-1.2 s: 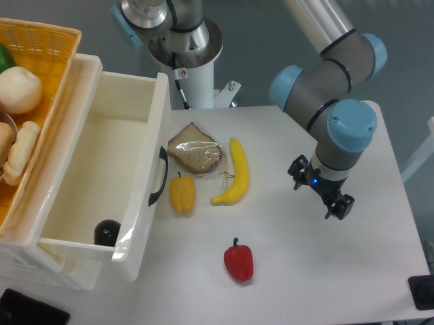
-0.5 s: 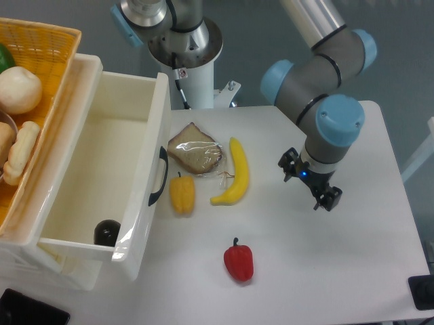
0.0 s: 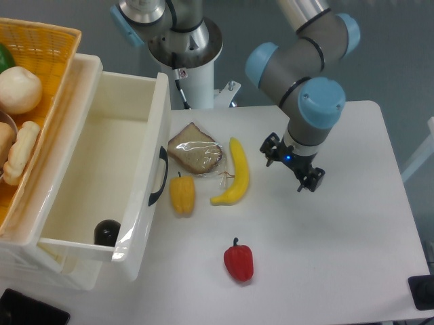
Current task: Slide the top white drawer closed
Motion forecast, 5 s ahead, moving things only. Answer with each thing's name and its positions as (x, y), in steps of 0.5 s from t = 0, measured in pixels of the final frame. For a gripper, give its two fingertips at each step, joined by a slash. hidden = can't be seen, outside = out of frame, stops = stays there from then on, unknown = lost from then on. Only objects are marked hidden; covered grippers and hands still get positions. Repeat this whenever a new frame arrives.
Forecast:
white drawer with black handle: (111, 173) (111, 173) (111, 173) (111, 173) (109, 172) (107, 172) (104, 171) (95, 170) (85, 168) (76, 166) (72, 166)
black ball: (107, 233) (107, 233) (107, 233) (107, 233) (105, 232) (104, 232) (100, 231) (85, 230) (66, 228) hidden hidden
gripper: (299, 187)/(270, 163) (264, 188)/(238, 173) (217, 190)/(216, 189) (190, 193)/(190, 193) (175, 178)/(175, 178) (171, 174)/(171, 174) (164, 170)/(164, 170) (152, 169)/(152, 169) (132, 167)/(132, 167) (118, 164)/(118, 164) (109, 163)/(109, 163)

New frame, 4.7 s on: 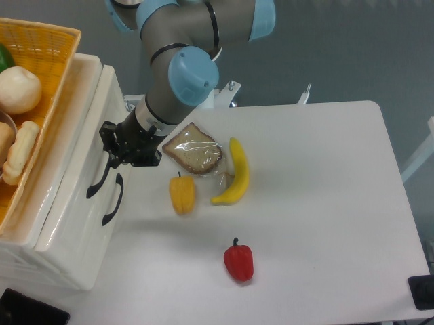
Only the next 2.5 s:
gripper: (112, 163)/(112, 163) (109, 164)/(109, 164) (178, 182)/(139, 165) (283, 206)/(243, 197) (337, 194)/(299, 179) (360, 195)/(324, 176)

